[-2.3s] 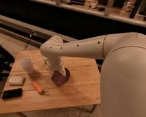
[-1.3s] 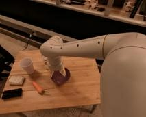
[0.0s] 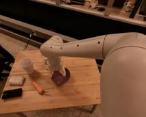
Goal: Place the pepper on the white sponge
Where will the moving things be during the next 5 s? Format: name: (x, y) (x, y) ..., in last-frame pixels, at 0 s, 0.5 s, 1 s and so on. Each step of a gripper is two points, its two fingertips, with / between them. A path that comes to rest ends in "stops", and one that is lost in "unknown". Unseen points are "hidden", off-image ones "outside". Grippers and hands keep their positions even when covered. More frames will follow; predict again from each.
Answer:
robot's right gripper: (51, 77)/(65, 75) (51, 77)/(65, 75) (47, 78)/(62, 75) (38, 81)/(52, 74) (28, 82)/(41, 72) (20, 81)/(32, 69) (23, 80)/(34, 69) (27, 84)/(39, 72) (28, 90)/(40, 79) (30, 94)/(42, 84) (32, 95)/(44, 85)

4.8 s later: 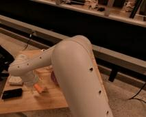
orange pepper: (39, 88) (39, 88) (35, 85) (26, 82) (18, 81) (14, 80) (13, 79) (14, 79) hidden hidden hidden
robot's right gripper: (32, 95)/(43, 85) (35, 93)/(43, 86) (35, 87)/(35, 87) (27, 84)/(27, 83) (18, 83)/(19, 82) (14, 82)/(15, 81) (13, 80)/(14, 79) (15, 78)/(16, 77) (18, 81)/(19, 79) (15, 84)/(22, 76) (12, 87)/(24, 73)

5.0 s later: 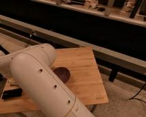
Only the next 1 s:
robot's right gripper: (12, 87)/(24, 73) (11, 86)/(23, 72) (6, 85)/(18, 70)

